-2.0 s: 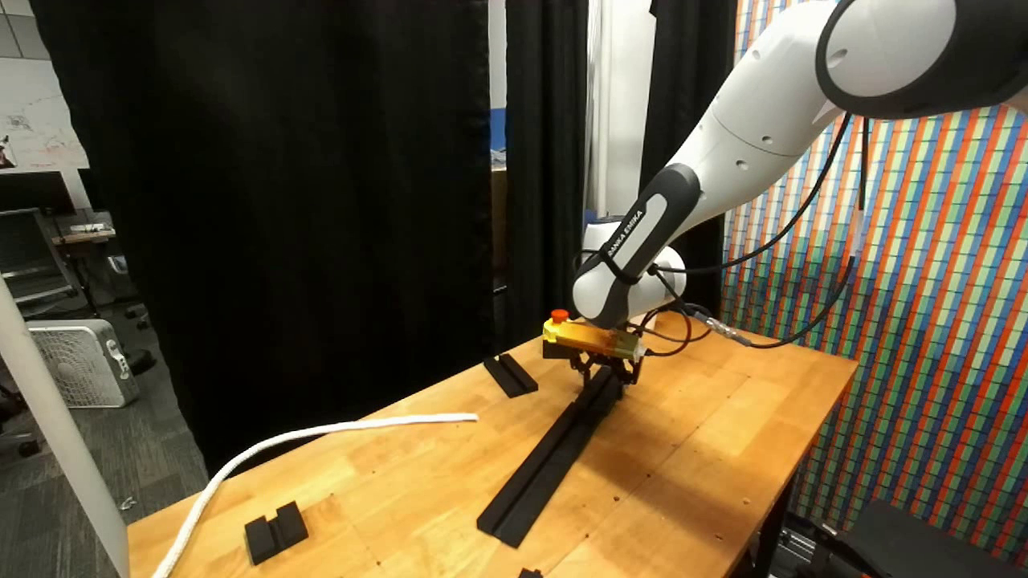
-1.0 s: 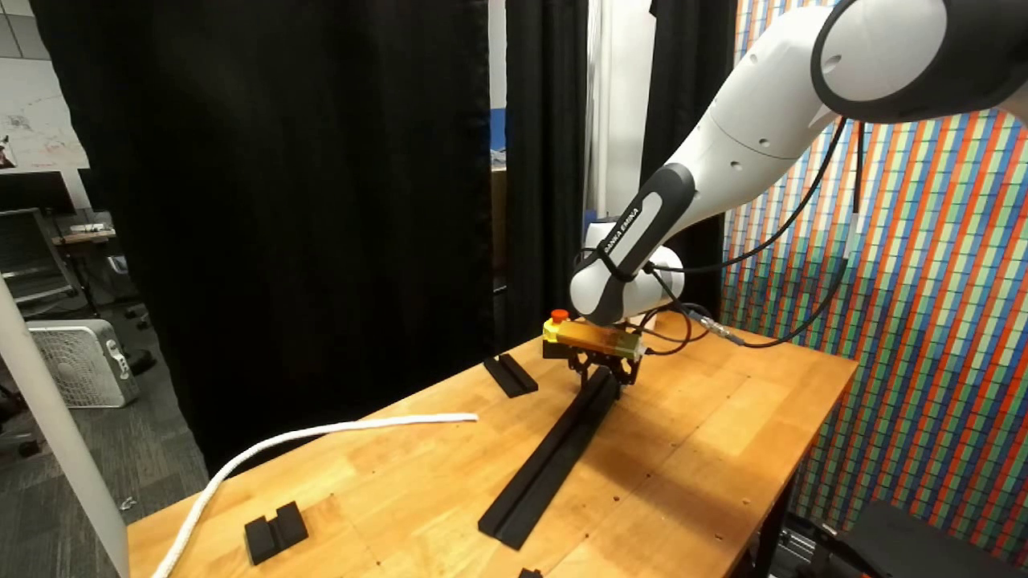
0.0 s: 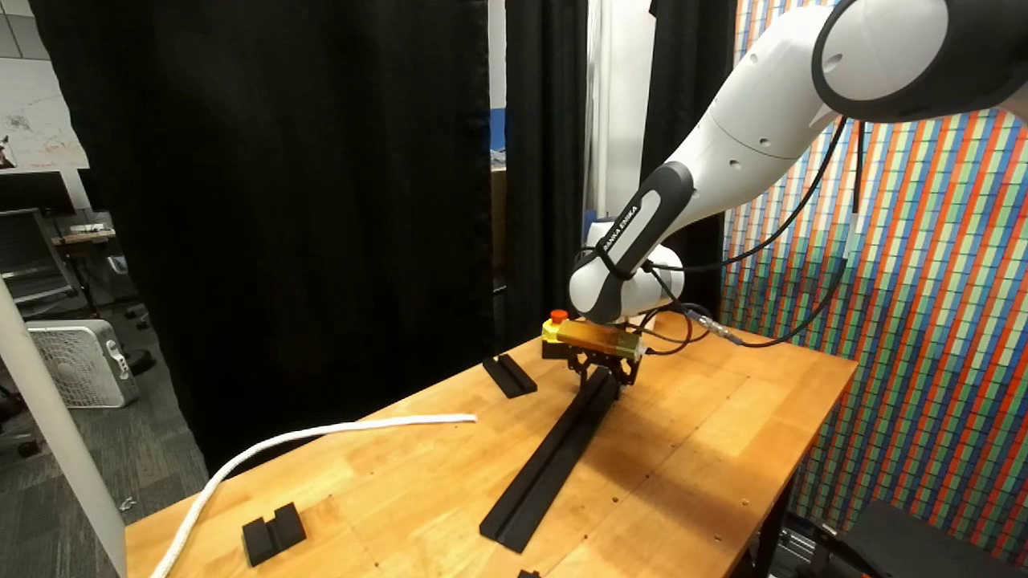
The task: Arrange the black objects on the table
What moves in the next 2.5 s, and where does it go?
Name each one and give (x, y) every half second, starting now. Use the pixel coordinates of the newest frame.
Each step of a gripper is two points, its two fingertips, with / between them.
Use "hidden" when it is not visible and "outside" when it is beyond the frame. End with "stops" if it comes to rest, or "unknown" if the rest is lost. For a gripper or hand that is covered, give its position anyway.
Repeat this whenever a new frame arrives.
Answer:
gripper: (617, 397)/(586, 389) (617, 405)/(578, 395) (611, 401)/(566, 394) (617, 336)/(569, 342) (613, 280)/(565, 293) (668, 253)/(628, 264)

